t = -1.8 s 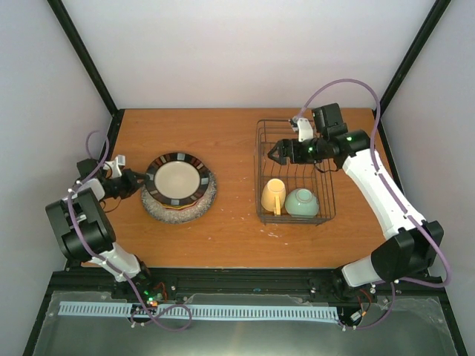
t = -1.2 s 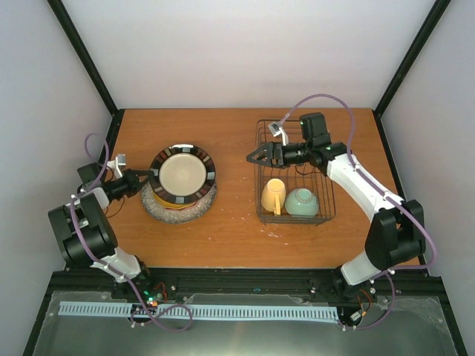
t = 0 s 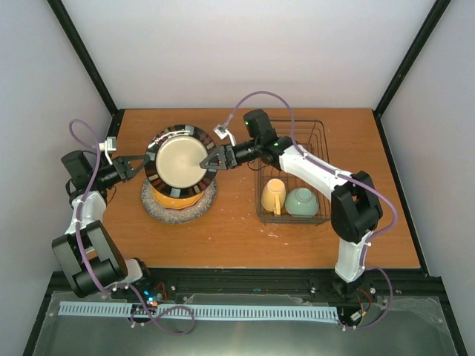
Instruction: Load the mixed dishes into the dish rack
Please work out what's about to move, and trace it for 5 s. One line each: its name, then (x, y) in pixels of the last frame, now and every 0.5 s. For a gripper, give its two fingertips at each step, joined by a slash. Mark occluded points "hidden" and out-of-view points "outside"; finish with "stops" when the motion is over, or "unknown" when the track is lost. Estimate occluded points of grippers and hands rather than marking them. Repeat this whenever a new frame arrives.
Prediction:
cream plate with dark striped rim: (181, 161) (179, 160) (185, 154) (224, 134) (284, 126) (308, 143) (304, 145) (302, 144) (312, 142) (304, 146) (300, 144)
robot's left gripper: (148, 157)/(148, 157) (148, 154)/(148, 153) (145, 153)/(152, 148) (105, 140)/(128, 133) (96, 152)/(122, 141) (93, 154)/(119, 142) (92, 155)/(118, 143) stops
robot's right gripper: (201, 166)/(207, 166) (200, 169)/(201, 169) (206, 163)/(207, 163) (244, 142)/(245, 142) (303, 139)/(304, 140) (318, 159)/(319, 160) (317, 159)/(318, 160) (313, 159)/(315, 159) (323, 157)/(324, 157) (315, 161)/(317, 161) (310, 157)/(312, 157)

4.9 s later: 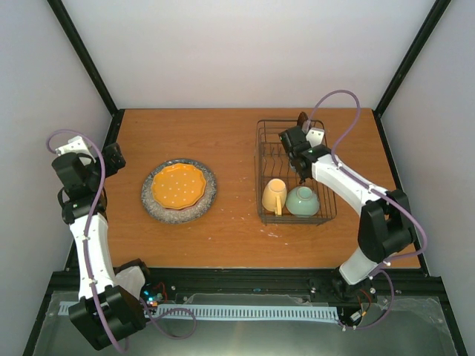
yellow mug: (275, 196) (279, 200) stops
robot's left gripper: (90, 157)/(117, 145) (89, 157)/(116, 145) (88, 158)/(116, 145) (88, 158)/(116, 146) (89, 159)/(117, 147) (91, 160)/(118, 147) (93, 161)/(119, 149) (95, 163)/(121, 151) stops
robot's right gripper: (311, 157)/(312, 158) (311, 160)/(312, 160) (308, 174)/(322, 175) (308, 166)/(331, 170) (323, 139)/(348, 147) (303, 140)/(304, 141) (272, 148)/(272, 148) (260, 144)/(261, 144) (260, 134)/(260, 134) (266, 124)/(266, 124) (267, 142)/(276, 141)

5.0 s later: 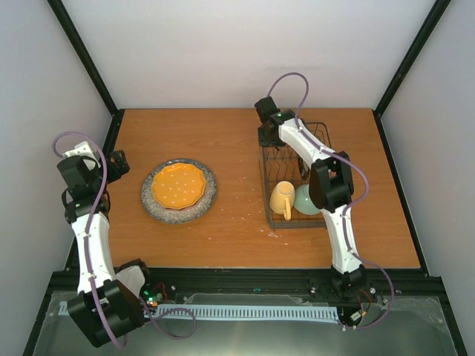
orange polka-dot plate: (178, 186) (178, 186) (178, 186) (178, 186) (178, 186) (178, 186) (178, 186) (179, 186) (176, 179) (176, 177) (174, 168)
pale green bowl: (309, 200) (309, 199) (307, 196) (307, 194) stops
robot's left gripper: (97, 164)/(122, 152) (97, 164)/(122, 152) (97, 164)/(122, 152) (96, 163)/(122, 151) (103, 167)/(126, 154) (127, 180)/(138, 171) (141, 192)/(149, 182) (153, 193)/(159, 186) (155, 189)/(155, 188) (150, 183)/(151, 182) (148, 170)/(149, 170)
robot's right gripper: (267, 142)/(276, 141) (264, 138)/(274, 137) (261, 132)/(272, 132) (260, 128)/(271, 129) (255, 105)/(269, 106) (275, 87)/(294, 89) (283, 107)/(302, 108) (284, 106)/(304, 107) (284, 106)/(304, 107) (273, 112)/(291, 113) (225, 147)/(240, 147)

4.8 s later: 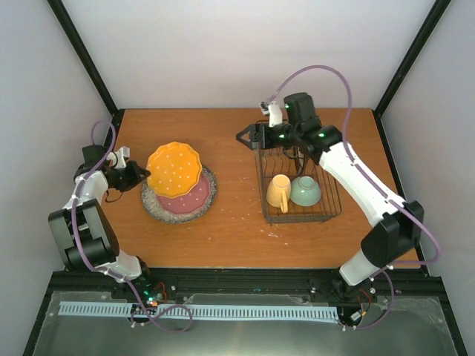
orange polka-dot plate: (174, 170) (175, 164) (174, 162) (172, 160) (182, 153) (225, 131) (271, 136) (281, 141) (283, 146) stops
robot's left gripper: (149, 174)/(149, 173) (148, 166)/(149, 166) (147, 165)/(148, 165) (148, 164)/(148, 163) (138, 166)/(154, 155) (104, 151)/(129, 141) (107, 161)/(132, 150) stops
robot's right gripper: (237, 137)/(253, 136) (210, 155)/(223, 156) (188, 167)/(200, 168) (180, 169)/(184, 169) (187, 171)/(191, 171) (236, 128)/(242, 128) (282, 148)/(287, 148) (294, 153)/(299, 153) (287, 153)/(292, 153) (285, 159)/(290, 159) (282, 158)/(298, 158)

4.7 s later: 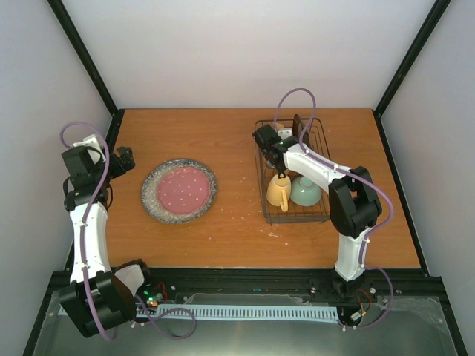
pink polka-dot plate: (183, 190) (183, 190) (183, 190) (183, 190) (184, 189) (184, 184) (179, 172) (175, 159) (172, 150) (173, 152) (177, 156)
robot's left gripper: (105, 161)/(130, 149) (105, 160)/(130, 149) (124, 171)/(145, 159) (150, 194)/(160, 183) (159, 196)/(165, 188) (164, 191)/(165, 190) (159, 185)/(160, 184) (151, 169)/(152, 168) (149, 164)/(150, 163) (149, 164)/(149, 164) (138, 166)/(154, 156)
robot's right gripper: (284, 159)/(293, 158) (282, 153)/(301, 153) (284, 119)/(310, 124) (285, 108)/(312, 113) (284, 110)/(310, 113) (279, 112)/(306, 115) (260, 114)/(285, 115) (220, 142)/(240, 143) (201, 144)/(215, 148) (176, 153)/(180, 154) (181, 159)/(184, 160)

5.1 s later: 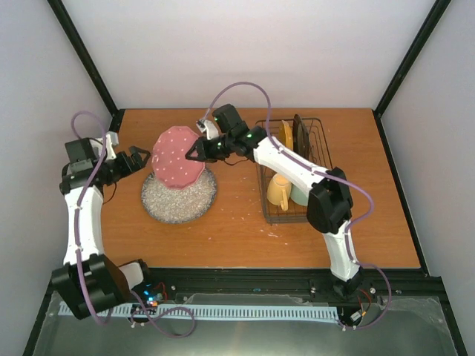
pink polka-dot plate: (178, 157) (234, 123) (265, 139) (270, 145) (270, 147) (270, 152) stops
grey speckled plate: (179, 191) (179, 191) (179, 191) (179, 191) (179, 191) (179, 191) (179, 191) (179, 191) (181, 190) (187, 184) (188, 174)
robot's left gripper: (129, 164)/(149, 153) (101, 156)/(127, 144) (101, 160)/(128, 148) (100, 160)/(127, 148) (100, 160)/(126, 147) (103, 163)/(128, 150) (112, 172)/(135, 158) (132, 193)/(148, 177) (144, 199)/(153, 186) (158, 192)/(158, 191) (158, 191)/(159, 191)
robot's right gripper: (186, 156)/(190, 157) (247, 116)/(252, 116) (270, 142)/(275, 141) (277, 147)/(282, 146) (270, 152)/(275, 152) (265, 156)/(279, 155) (264, 152)/(284, 150) (283, 101)/(313, 105) (284, 103)/(313, 105) (285, 102)/(314, 104) (263, 110)/(290, 109)

